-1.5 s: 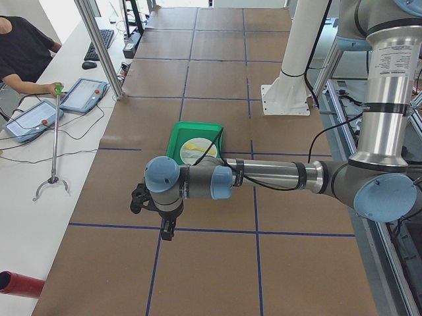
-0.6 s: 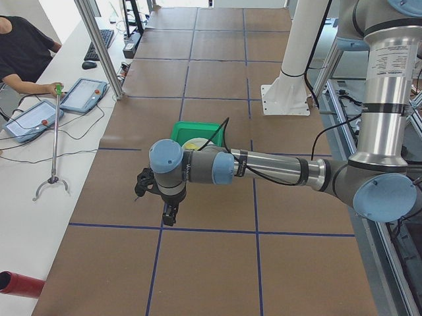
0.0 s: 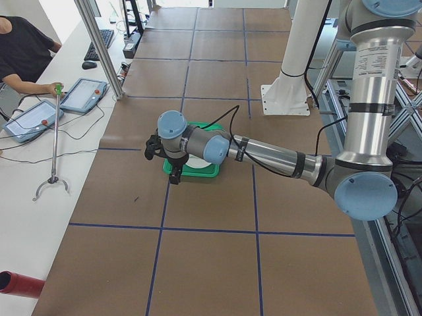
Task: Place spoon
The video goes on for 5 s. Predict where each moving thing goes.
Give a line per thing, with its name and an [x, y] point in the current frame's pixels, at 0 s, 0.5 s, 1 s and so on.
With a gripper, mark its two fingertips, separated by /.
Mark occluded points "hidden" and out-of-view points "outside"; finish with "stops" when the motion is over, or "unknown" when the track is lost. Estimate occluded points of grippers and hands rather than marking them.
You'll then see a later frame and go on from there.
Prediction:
yellow plastic spoon: hidden hidden [200, 149] [200, 149] [200, 149] [200, 149] [200, 149] [200, 148] [199, 142] [198, 135] [198, 129]
black robot gripper: [173, 184]/[175, 181] [179, 166]/[181, 163] [185, 149]/[187, 146] [187, 150]/[189, 147] [189, 151]/[191, 148] [191, 152]/[193, 148] [193, 152]/[195, 149] [195, 152]/[197, 148] [196, 145]/[197, 142] [197, 139]/[198, 136] [198, 132]/[198, 130]

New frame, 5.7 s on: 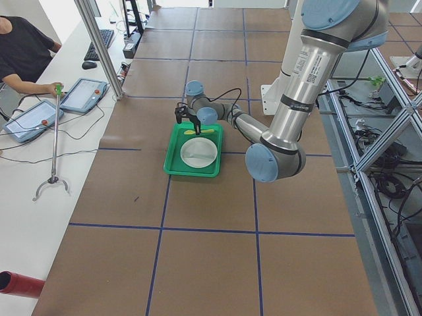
black robot gripper: [198, 135]/[198, 132] [197, 135]/[197, 132] [196, 135]/[196, 132] [184, 156]/[185, 152] [162, 196]/[165, 192] [141, 235]/[144, 231] [141, 228]/[144, 224] [149, 220]/[152, 216] [157, 221]/[160, 217] [165, 221]/[167, 218] [167, 219]/[169, 215]

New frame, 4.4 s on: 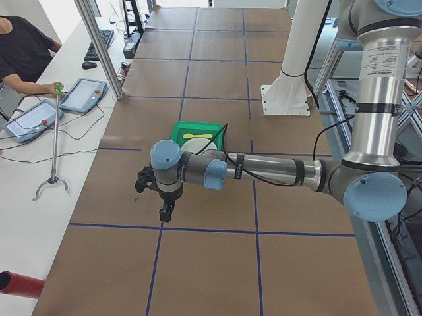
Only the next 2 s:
black robot gripper: [164, 222]/[166, 218] [167, 219]/[169, 215] [169, 220]/[171, 216] [170, 227]/[172, 223] [170, 232]/[172, 227]

